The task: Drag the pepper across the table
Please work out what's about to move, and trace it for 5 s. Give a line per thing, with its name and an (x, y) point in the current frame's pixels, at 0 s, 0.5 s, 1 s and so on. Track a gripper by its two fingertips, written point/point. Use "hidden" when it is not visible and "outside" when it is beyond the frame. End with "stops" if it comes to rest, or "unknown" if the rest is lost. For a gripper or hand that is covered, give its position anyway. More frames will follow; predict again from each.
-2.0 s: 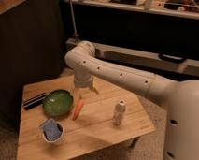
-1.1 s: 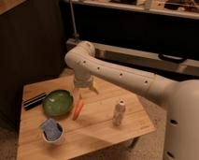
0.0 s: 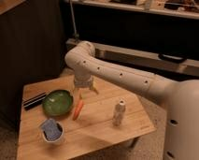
robot's right gripper: (96, 93)/(73, 95) (96, 93)/(73, 95) (96, 93)/(73, 95) (96, 93)/(73, 95) (96, 93)/(73, 95) (96, 88)/(72, 86) (91, 94)/(68, 91) (90, 101)/(69, 96) (84, 105)/(74, 103) (85, 105)/(74, 103) (87, 106)/(71, 103)

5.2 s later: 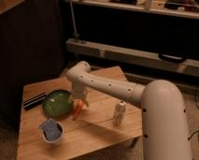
robot's right gripper: (87, 106)/(70, 103) (87, 106)/(70, 103) (91, 104)/(75, 100) (91, 105)/(75, 102) (90, 106)/(73, 103) (87, 107)/(71, 104) (85, 108)/(73, 106) (84, 108)/(73, 106) (84, 107)/(73, 105) (85, 106)/(74, 104) (83, 105)/(76, 104)

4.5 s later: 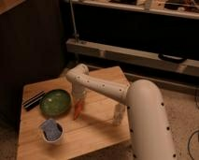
orange pepper: (78, 109) (79, 109) (79, 110) (79, 110) (80, 114) (80, 117) (81, 119) (81, 122) (83, 125) (84, 128) (84, 131)
robot's right gripper: (85, 106)/(74, 104) (83, 105)/(76, 104) (83, 105)/(77, 104) (84, 106)/(77, 105) (84, 109)/(77, 108) (85, 112)/(78, 110) (85, 114)/(78, 112) (86, 115)/(79, 114) (86, 118)/(79, 117) (88, 121)/(80, 120) (88, 123)/(81, 123)

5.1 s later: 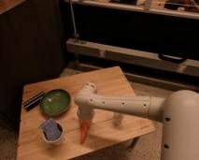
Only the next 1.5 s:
orange pepper: (85, 131) (85, 134) (85, 136) (86, 139)
robot's right gripper: (88, 124)/(81, 123) (89, 126)/(81, 125) (89, 128)/(81, 128) (89, 131)/(81, 130)

